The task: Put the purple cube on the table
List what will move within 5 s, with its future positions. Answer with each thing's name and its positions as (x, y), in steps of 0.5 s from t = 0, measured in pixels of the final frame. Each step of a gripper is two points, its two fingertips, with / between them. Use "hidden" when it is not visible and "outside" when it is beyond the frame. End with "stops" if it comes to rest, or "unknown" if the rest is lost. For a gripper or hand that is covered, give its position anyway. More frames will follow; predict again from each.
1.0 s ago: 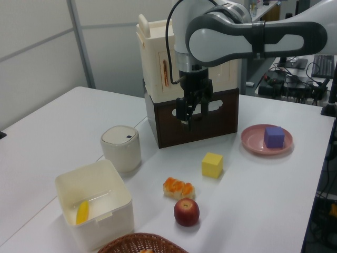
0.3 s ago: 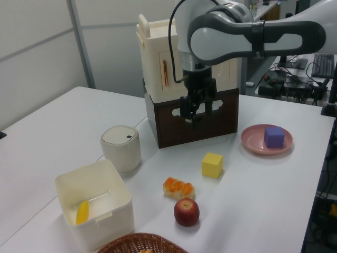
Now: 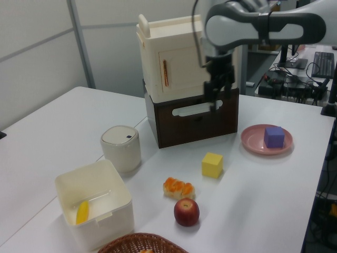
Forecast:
purple cube: (274, 137) (274, 137) (274, 137) (274, 137) (274, 137) (272, 135) (266, 129) (242, 135) (230, 147) stops
gripper: (225, 100)/(212, 112) (263, 85)/(257, 96) (278, 100)/(277, 112) (277, 115)/(279, 126) (272, 128)/(275, 140) (272, 133)/(274, 141) (266, 125)/(268, 133) (242, 132)/(240, 140) (228, 135)/(221, 148) (204, 136)/(194, 150) (200, 125)/(187, 140)

